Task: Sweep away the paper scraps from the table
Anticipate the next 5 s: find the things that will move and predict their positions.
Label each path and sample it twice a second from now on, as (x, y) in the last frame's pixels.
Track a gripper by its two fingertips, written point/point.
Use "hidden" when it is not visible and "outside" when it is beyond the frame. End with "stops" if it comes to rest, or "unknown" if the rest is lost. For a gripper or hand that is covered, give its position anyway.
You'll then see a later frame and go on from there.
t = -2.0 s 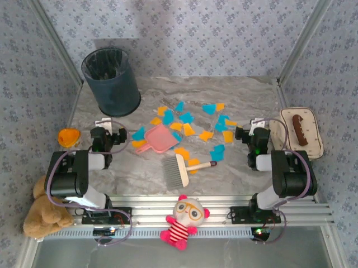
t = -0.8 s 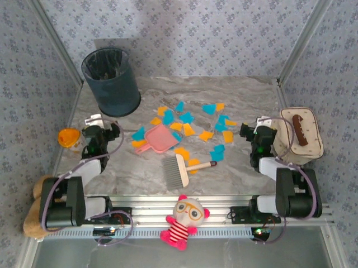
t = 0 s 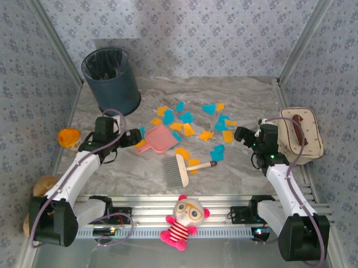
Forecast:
hand brush with cream handle: (183, 169) (183, 169) (183, 169) (183, 169) (184, 169) (184, 170) (184, 169) (185, 162) (188, 157) (189, 154) (190, 154)
robot's left gripper: (120, 139)/(138, 134) (152, 142)/(168, 149) (181, 150)/(188, 159) (188, 159)/(192, 168) (189, 165)/(192, 172) (188, 167)/(191, 174) (189, 167)/(190, 171) (190, 153)/(191, 156) (190, 147)/(192, 149) (191, 144)/(193, 147) (193, 143)/(195, 145)
robot's right gripper: (240, 130)/(258, 137) (234, 134)/(251, 141) (234, 136)/(252, 143) (236, 138)/(253, 145) (237, 139)/(255, 147) (238, 139)/(255, 147) (239, 139)/(256, 148) (229, 134)/(244, 141) (217, 132)/(225, 136) (206, 130)/(212, 132) (199, 129)/(204, 132)

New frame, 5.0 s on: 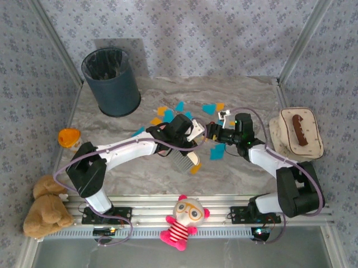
hand brush with cream handle: (190, 154) (191, 154) (193, 154) (203, 146) (216, 141) (223, 140) (224, 142) (224, 143) (224, 144) stops
pink dustpan: (159, 140) (159, 140) (159, 140) (159, 140) (159, 140) (159, 140) (159, 140) (159, 140) (159, 140) (168, 136) (179, 132)
robot's left gripper: (193, 143)/(195, 145) (194, 143)/(195, 145) (193, 142)/(196, 145) (188, 134)/(196, 144) (158, 131)/(168, 139) (141, 139)/(151, 146) (139, 142)/(148, 149) (140, 146)/(148, 152) (140, 148)/(146, 152) (142, 147)/(146, 150) (158, 139)/(161, 143)
robot's right gripper: (199, 129)/(204, 132) (194, 130)/(199, 132) (195, 130)/(196, 131) (205, 125)/(207, 126) (228, 121)/(230, 122) (234, 123)/(236, 125) (234, 125)/(237, 127) (235, 126)/(237, 127) (234, 127)/(237, 129) stops

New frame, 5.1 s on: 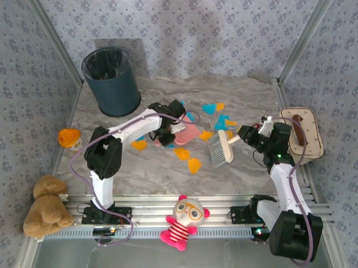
hand brush with cream handle: (227, 145) (232, 149) (234, 150) (234, 150) (234, 150) (234, 150) (234, 149) (227, 138) (218, 126) (218, 124) (223, 127)
pink dustpan: (181, 131) (191, 137) (191, 141) (191, 141) (191, 141) (191, 140) (191, 137) (186, 132) (180, 133) (181, 141) (184, 147)
robot's left gripper: (162, 139)/(165, 143) (172, 143)/(175, 147) (173, 145)/(175, 150) (171, 148)/(175, 154) (171, 147)/(175, 153) (172, 148)/(175, 152) (173, 146)/(175, 150) (166, 141)/(168, 144) (155, 142)/(158, 146) (159, 148)/(161, 152) (161, 152)/(162, 156)
robot's right gripper: (238, 128)/(240, 130) (242, 133)/(245, 135) (246, 134)/(248, 136) (246, 135)/(248, 137) (246, 135)/(248, 137) (246, 135)/(248, 137) (245, 134)/(248, 136) (240, 123)/(243, 125) (227, 106)/(230, 108) (225, 108)/(228, 110) (233, 115)/(236, 116)

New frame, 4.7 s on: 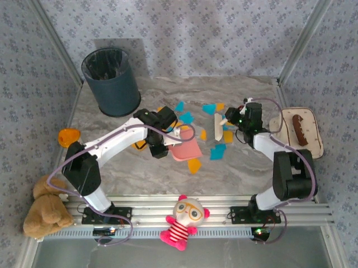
hand brush with cream handle: (220, 125) (225, 129) (238, 131) (242, 137) (239, 140) (235, 142) (229, 144) (224, 145) (227, 142) (232, 142) (230, 143)
pink dustpan: (183, 145) (184, 148) (188, 154) (192, 155) (192, 155) (194, 153) (195, 151) (196, 150) stops
orange paper scrap: (205, 135) (212, 140) (214, 141) (214, 140) (214, 140) (214, 140) (211, 141) (207, 142) stops
orange paper scrap: (228, 136) (230, 137) (229, 137) (230, 137) (229, 137) (225, 137) (219, 137) (213, 137) stops
blue paper scrap: (220, 147) (220, 147) (220, 147) (220, 147) (220, 147) (220, 147) (218, 148) (213, 149) stops
blue paper scrap: (222, 127) hidden (223, 128) (223, 128) (223, 128) (222, 128) (216, 129) (211, 129) (213, 129) (214, 130) (210, 129)
robot's left gripper: (160, 151)/(162, 155) (161, 153)/(162, 157) (165, 158)/(166, 162) (170, 156)/(171, 160) (171, 155)/(172, 159) (172, 154)/(173, 158) (175, 153)/(176, 156) stops
robot's right gripper: (228, 111)/(231, 112) (234, 115)/(238, 116) (242, 115)/(247, 116) (242, 122)/(246, 121) (237, 125)/(241, 125) (230, 128)/(234, 127) (223, 129)/(227, 128) (220, 129)/(224, 127) (222, 127)/(227, 126) (231, 128)/(235, 127) (222, 126)/(226, 126)

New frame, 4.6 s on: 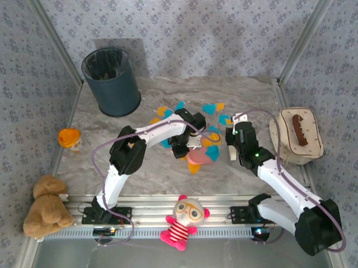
hand brush with cream handle: (233, 143) (229, 144) (224, 144) (222, 142) (223, 135) (219, 128) (212, 131) (210, 135) (217, 130) (238, 127) (240, 122)
pink dustpan: (196, 150) (196, 148) (196, 146) (194, 145) (191, 145) (189, 145) (189, 143) (190, 142) (191, 142) (201, 134) (203, 134)
orange paper scrap: (206, 142) (204, 141) (202, 140) (201, 140) (201, 139) (201, 139) (200, 139) (198, 139) (199, 138) hidden hidden
orange paper scrap: (214, 138) (210, 137) (207, 135) (204, 134) (202, 134) (201, 133) (198, 134) (196, 135) (196, 135) (205, 126) (207, 127)
blue paper scrap: (213, 155) (209, 153) (206, 151) (202, 150) (197, 150) (195, 150) (196, 148) (197, 148) (199, 147) (209, 138) (211, 138)
blue paper scrap: (213, 149) (211, 148) (209, 147) (206, 147) (203, 146) (200, 146) (201, 145) (201, 146) (204, 146) (214, 136) (216, 136)
blue paper scrap: (214, 130) (209, 129) (205, 129) (201, 129) (198, 129) (197, 129) (196, 128) (193, 129) hidden hidden hidden
robot's left gripper: (176, 153)/(177, 156) (176, 152)/(177, 156) (178, 151)/(179, 154) (176, 150)/(177, 154) (170, 150)/(171, 153) (168, 150)/(170, 153) (169, 149)/(171, 152) (170, 149)/(172, 152) (172, 148)/(174, 152) (181, 140)/(183, 143) (187, 137)/(189, 140)
robot's right gripper: (230, 128)/(235, 128) (221, 126)/(225, 125) (218, 127)/(222, 126) (221, 128)/(226, 127) (220, 121)/(224, 120) (216, 115)/(220, 113) (206, 117)/(210, 115) (203, 121)/(207, 119) (212, 117)/(216, 116) (237, 113)/(242, 112) (251, 110)/(256, 111)

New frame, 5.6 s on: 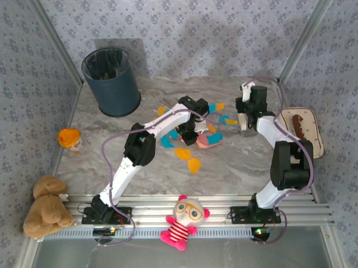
hand brush with cream handle: (242, 116) (230, 120) (222, 125) (223, 127) (226, 126) (223, 127) (224, 128) (230, 128) (237, 128) stops
pink dustpan: (205, 135) (204, 135) (203, 135) (202, 135) (202, 135) (201, 135) (201, 132) (200, 124) (200, 116) (195, 104) (178, 82)
orange paper scrap: (210, 127) (209, 128) (207, 130) (202, 132) (202, 133) (202, 134) (201, 131) (199, 123) (198, 115) (192, 104) (175, 82)
small orange paper scrap: (231, 122) (221, 125) (211, 130) (207, 132) (207, 132) (207, 133) (206, 130) (204, 120) (202, 110) (197, 99) (178, 76)
blue paper scrap: (213, 139) (212, 139) (210, 139) (206, 141) (205, 141) (205, 141) (205, 138) (204, 130) (203, 121) (197, 109) (181, 87)
blue paper scrap: (218, 136) (217, 136) (215, 136) (211, 139) (210, 139) (210, 139) (210, 135) (209, 126) (209, 117) (204, 105) (186, 81)
blue paper scrap: (223, 119) (218, 119) (212, 125) (210, 128) (209, 129) (208, 129) (208, 125) (206, 116) (205, 106) (200, 95) (182, 72)
robot's left gripper: (186, 141)/(188, 144) (185, 142)/(187, 145) (185, 141)/(187, 144) (184, 142)/(186, 145) (184, 142)/(187, 145) (184, 143)/(186, 145) (184, 142)/(187, 145) (184, 139)/(186, 142) (181, 128)/(184, 131) (176, 119)/(179, 121) (162, 100)/(165, 102)
robot's right gripper: (239, 100)/(243, 99) (223, 105)/(226, 103) (213, 113)/(217, 111) (215, 116)/(218, 114) (220, 113)/(224, 112) (214, 114)/(217, 112) (216, 114)/(220, 112) (229, 111)/(233, 110) (234, 113)/(239, 113) stops

